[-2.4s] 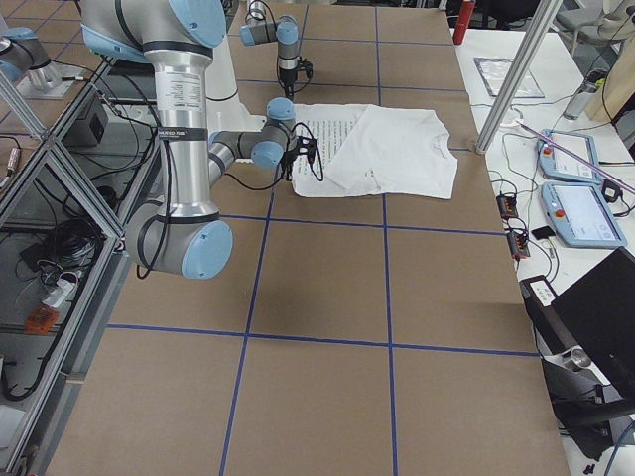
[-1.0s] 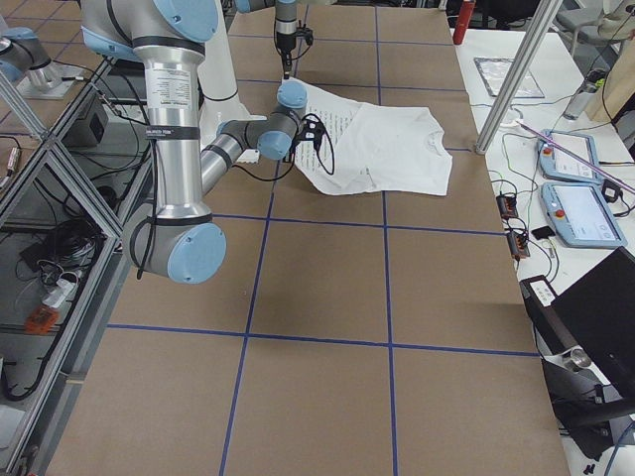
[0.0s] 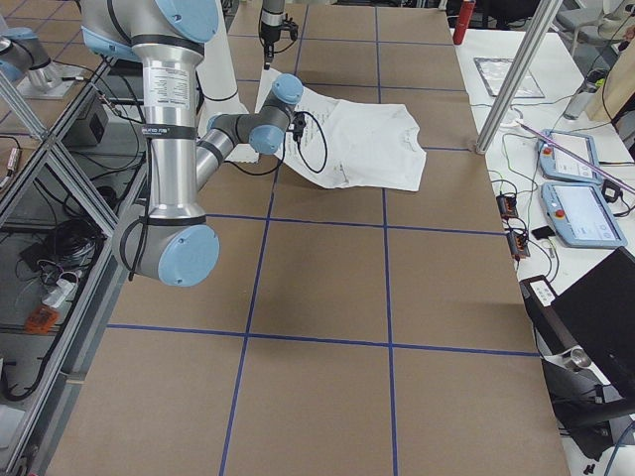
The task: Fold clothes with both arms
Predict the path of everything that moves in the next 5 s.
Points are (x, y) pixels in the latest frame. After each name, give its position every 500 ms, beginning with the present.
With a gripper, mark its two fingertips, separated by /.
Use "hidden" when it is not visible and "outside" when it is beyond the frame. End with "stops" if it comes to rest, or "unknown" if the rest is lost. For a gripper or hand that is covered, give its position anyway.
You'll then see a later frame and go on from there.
white T-shirt: (345, 138) (345, 138) (344, 139) (353, 139) (361, 139) (365, 139) (370, 140) stops
robot's left gripper: (267, 70)/(267, 70) (263, 64)/(263, 65) (283, 66)/(283, 66) (309, 58)/(309, 58) (338, 60)/(338, 60) (368, 66)/(368, 67) (384, 77)/(385, 77) (394, 83)/(394, 84) stops
robot's right gripper: (258, 141)/(258, 142) (254, 131)/(254, 132) (279, 135)/(279, 136) (309, 136)/(309, 137) (346, 134)/(346, 135) (377, 138)/(376, 139) (396, 145)/(396, 145) (404, 155)/(404, 156) (406, 166)/(406, 167) (405, 165)/(405, 165) (401, 158)/(400, 159)

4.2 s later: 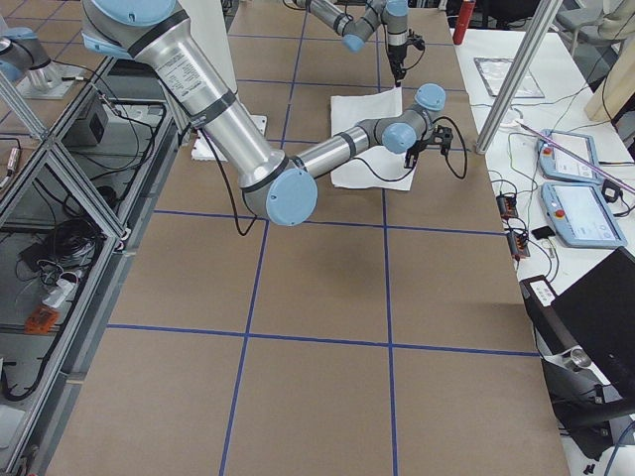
white T-shirt: (373, 142) (373, 143) (373, 143) (373, 144) (373, 144) (373, 144) (373, 144) (373, 144) (373, 144) (367, 152) (353, 166)
robot's left gripper: (397, 87)/(397, 87) (396, 87)/(396, 87) (396, 87)/(397, 88) (397, 82)/(401, 88) (395, 75)/(402, 83) (393, 68)/(400, 76) (392, 67)/(399, 75) stops
robot's right gripper: (406, 166)/(406, 167) (403, 163)/(403, 164) (400, 158)/(400, 159) (401, 160)/(401, 167) (391, 155)/(390, 175) (355, 161)/(351, 181) (342, 169)/(338, 188) (337, 170)/(334, 188) (335, 177)/(334, 185) (329, 184)/(328, 185) (308, 194)/(307, 195)

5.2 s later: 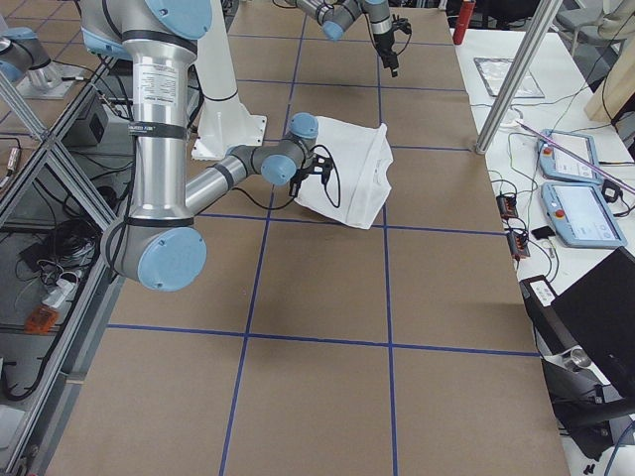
white T-shirt: (344, 171) (322, 174) (300, 177) (291, 178) (291, 178) (291, 178) (291, 178) (291, 178) (295, 175) (308, 167) (331, 155)
clear bottle with black cap: hidden hidden hidden hidden hidden hidden hidden hidden (601, 97) (589, 97) (586, 97)
robot's left gripper: (386, 68)/(394, 77) (382, 73)/(390, 82) (381, 75)/(388, 84) (362, 87)/(367, 96) (322, 110)/(327, 119) (308, 118)/(314, 128) (309, 121)/(314, 131) (311, 124)/(315, 132) (316, 127)/(316, 128) (335, 119)/(335, 119) (363, 107)/(363, 107)
robot's right gripper: (294, 195)/(294, 196) (246, 182)/(246, 183) (223, 163)/(223, 167) (262, 139)/(258, 159) (307, 129)/(302, 152) (314, 126)/(309, 149) (315, 126)/(310, 149) (315, 127)/(310, 150) (315, 127)/(310, 150) stops

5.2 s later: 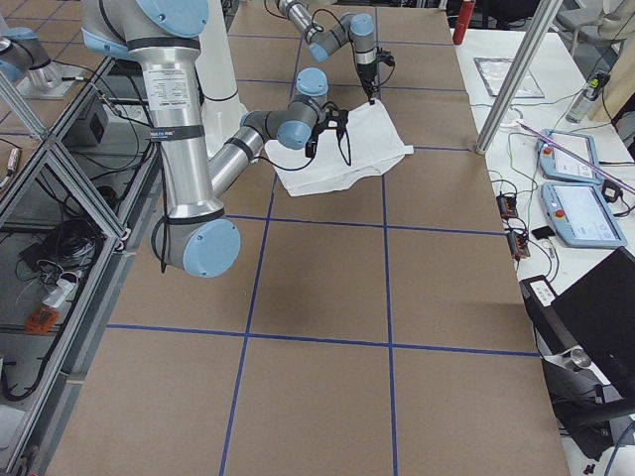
white T-shirt: (340, 151) (360, 148) (374, 145) (380, 144) stops
robot's left gripper: (372, 104)/(372, 105) (400, 109)/(400, 109) (422, 109)/(422, 109) (428, 110)/(429, 111) (430, 99)/(436, 105) (411, 84)/(416, 91) (388, 67)/(393, 73) (382, 65)/(385, 72) (381, 66)/(384, 72) (380, 68)/(383, 74) (377, 71)/(380, 78)
robot's right gripper: (317, 134)/(312, 156) (318, 135)/(313, 157) (320, 136)/(314, 158) (321, 137)/(316, 159) (322, 136)/(317, 158) (327, 137)/(325, 158) (331, 137)/(333, 154) (328, 143)/(333, 157) (327, 148)/(333, 162) (326, 150)/(332, 163) (330, 156)/(335, 170)

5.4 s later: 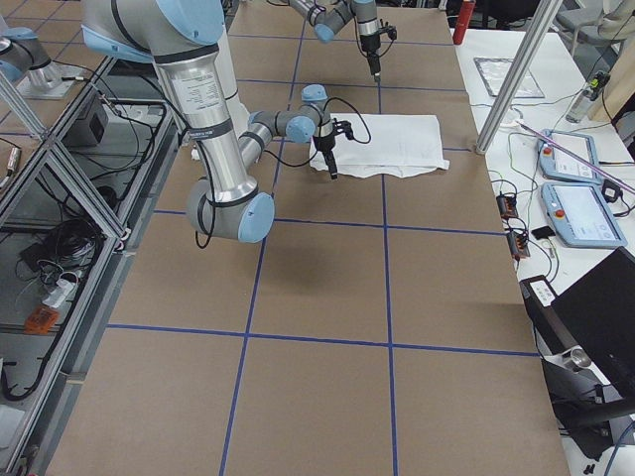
robot's left gripper: (373, 75)/(377, 82) (372, 77)/(376, 83) (372, 77)/(376, 83) (372, 77)/(376, 84) (373, 77)/(376, 84) (373, 77)/(376, 84) (373, 77)/(376, 84) (364, 84)/(368, 91) (333, 105)/(340, 112) (316, 113)/(324, 122) (315, 114)/(323, 123)
robot's right gripper: (329, 165)/(334, 178) (327, 167)/(334, 180) (339, 149)/(347, 162) (346, 150)/(354, 162) (345, 156)/(352, 168) (346, 165)/(354, 178) (347, 170)/(356, 183) (346, 154)/(354, 169) (338, 139)/(342, 156) (335, 135)/(338, 154) (335, 135)/(338, 153)

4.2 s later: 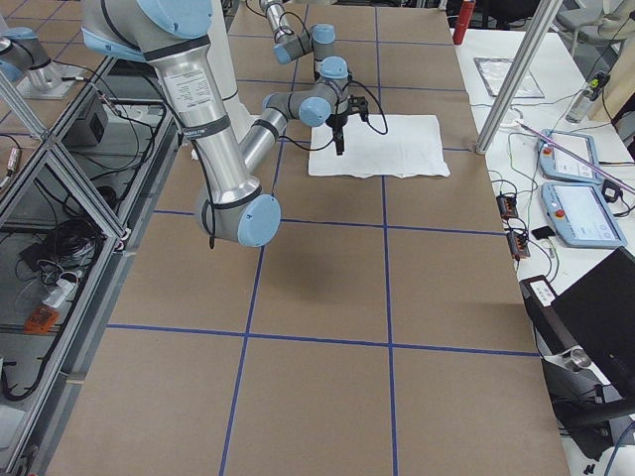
robot's right gripper: (336, 136)/(340, 154) (335, 135)/(338, 154) (335, 134)/(338, 153) (335, 135)/(338, 154) (334, 135)/(337, 153) (323, 135)/(320, 153) (316, 140)/(304, 155) (320, 149)/(306, 161) (320, 151)/(307, 163) (320, 154)/(307, 166) (317, 157)/(307, 165)

